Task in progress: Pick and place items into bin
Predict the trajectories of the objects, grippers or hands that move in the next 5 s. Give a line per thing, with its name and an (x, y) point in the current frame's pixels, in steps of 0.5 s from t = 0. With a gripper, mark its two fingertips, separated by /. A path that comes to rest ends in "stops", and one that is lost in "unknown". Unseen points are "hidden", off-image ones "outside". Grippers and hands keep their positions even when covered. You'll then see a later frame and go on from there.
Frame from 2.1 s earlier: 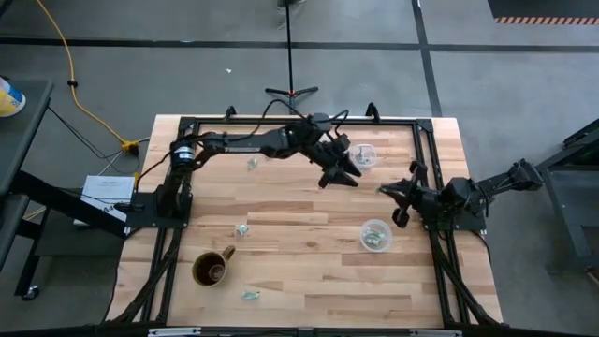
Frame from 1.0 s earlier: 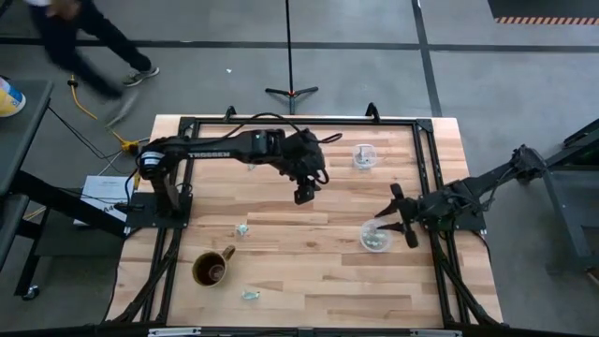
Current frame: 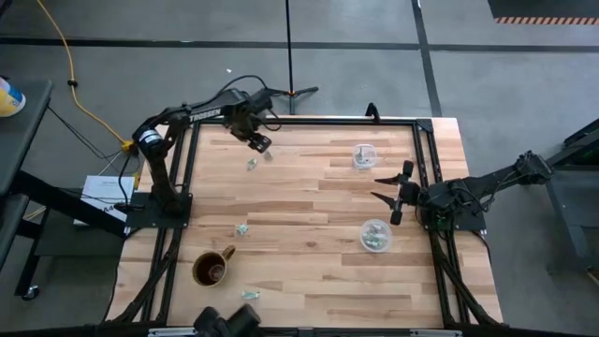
mint green wrapped candy: (252, 164) (252, 164) (252, 164) hidden hidden hidden (351, 180) (359, 179) (373, 178) stops
robot's left gripper: (245, 141)/(255, 148) (244, 154)/(254, 160) (246, 162)/(256, 168) (245, 164)/(254, 170) (248, 167)/(249, 168) (281, 164)/(282, 165) (335, 185)/(335, 187) (362, 183)/(362, 185) (372, 180)/(371, 182) stops

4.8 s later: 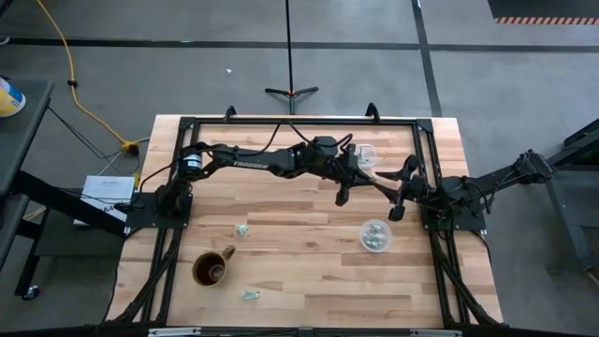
mint green wrapped candy: (373, 178) (373, 178) (372, 201) (376, 221) (378, 233) (375, 235) stops
robot's left gripper: (373, 180)/(373, 183) (373, 183)/(372, 190) (343, 172)/(341, 187) (310, 160)/(311, 177) (261, 155)/(265, 172) (225, 156)/(229, 172) (224, 155)/(228, 171) (248, 190)/(249, 203) (237, 213)/(244, 226) (238, 225)/(246, 238) (236, 227)/(244, 240)
robot's right gripper: (372, 183)/(375, 174) (373, 179)/(374, 178) (371, 201)/(371, 200) (380, 234)/(380, 234) (381, 234)/(381, 234) (377, 237)/(376, 229) (352, 221)/(352, 205) (344, 207)/(344, 192) stops

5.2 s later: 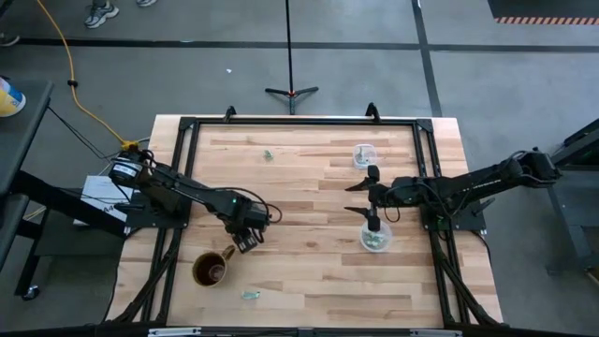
mint green wrapped candy: hidden hidden hidden (307, 215) (309, 214) (310, 214) (311, 214) (320, 213) (356, 229) (374, 238) (373, 238)
robot's left gripper: (237, 229)/(242, 238) (244, 231)/(244, 233) (268, 231)/(268, 232) (306, 218)/(306, 220) (308, 218)/(307, 219) (310, 216)/(310, 218) (312, 215)/(311, 217) (311, 217)/(308, 227) (307, 213)/(303, 232) (307, 212)/(303, 231) (295, 185)/(298, 200)
robot's right gripper: (344, 207)/(344, 191) (344, 207)/(344, 191) (344, 207)/(344, 191) (345, 222)/(340, 205) (322, 219)/(317, 203) (315, 221)/(310, 206) (313, 217)/(311, 210) (316, 213)/(315, 213) (360, 227)/(359, 227) (381, 234)/(381, 232) (362, 223)/(361, 210)

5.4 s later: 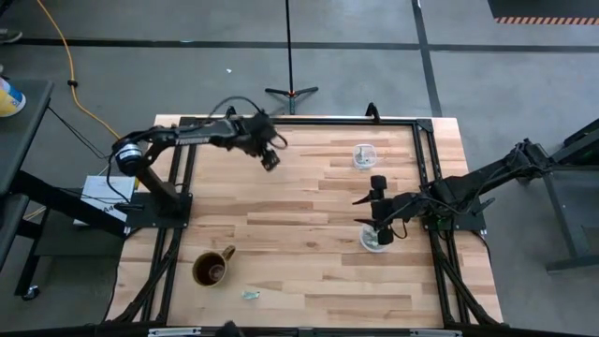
mint green wrapped candy: hidden hidden (268, 155) (268, 155) (266, 157) (263, 157) hidden (325, 152) (329, 155) stops
robot's left gripper: (266, 148)/(275, 159) (260, 151)/(273, 155) (262, 148)/(274, 152) (264, 152)/(271, 154) (264, 153)/(271, 156) (264, 155)/(268, 156) (275, 154)/(276, 155) (324, 144)/(324, 145) (333, 150)/(332, 152) stops
robot's right gripper: (354, 219)/(353, 205) (355, 218)/(353, 205) (355, 218)/(353, 205) (355, 218)/(353, 205) (356, 218)/(354, 205) (356, 218)/(354, 205) (355, 213)/(354, 200) (345, 192)/(347, 180) (341, 170)/(345, 158) (332, 165)/(337, 149) (326, 161)/(331, 146)

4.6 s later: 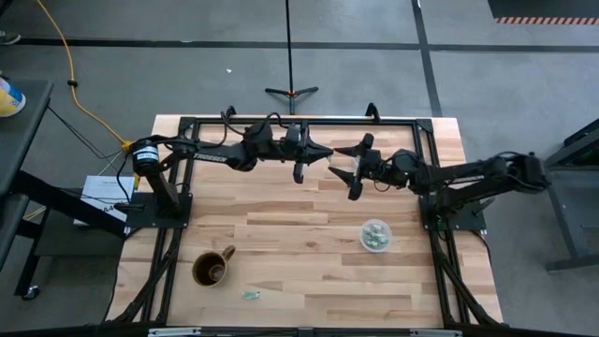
mint green wrapped candy: (330, 156) (330, 156) (330, 156) (340, 174) (365, 218) (375, 236) stops
robot's left gripper: (333, 150)/(333, 152) (333, 150)/(333, 152) (333, 150)/(333, 153) (333, 148)/(331, 162) (316, 143)/(316, 159) (308, 152)/(309, 165) (298, 163)/(298, 177) (283, 224)/(281, 243) (268, 260)/(269, 280) (261, 288)/(264, 309) (250, 290)/(254, 309)
robot's right gripper: (329, 167)/(334, 150) (326, 160)/(331, 146) (328, 156)/(329, 152) (329, 161)/(329, 161) (361, 212)/(361, 212) (379, 236)/(379, 234) (359, 225)/(357, 210) (349, 206)/(348, 192) stops

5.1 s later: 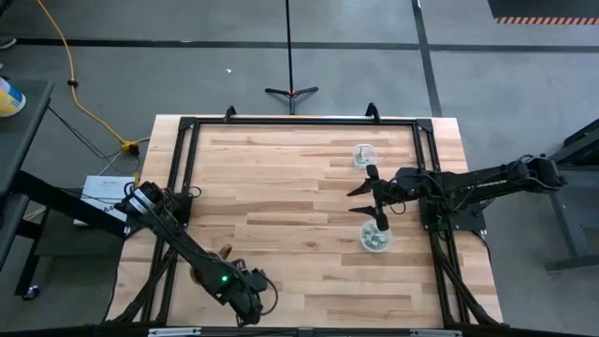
robot's left gripper: (249, 288)/(253, 307) (247, 285)/(251, 304) (255, 285)/(259, 305) (254, 288)/(258, 307) (253, 294)/(254, 299) (285, 263)/(286, 265) (340, 206)/(340, 208) (352, 188)/(353, 190) (356, 190)/(356, 192) (357, 188)/(356, 197) (335, 178)/(334, 202)
robot's right gripper: (349, 209)/(347, 196) (349, 209)/(347, 196) (349, 209)/(346, 196) (348, 208)/(346, 195) (348, 208)/(346, 195) (347, 207)/(346, 193) (348, 210)/(345, 194) (349, 203)/(346, 184) (348, 195)/(347, 183) (348, 191)/(348, 190) (353, 206)/(353, 205)

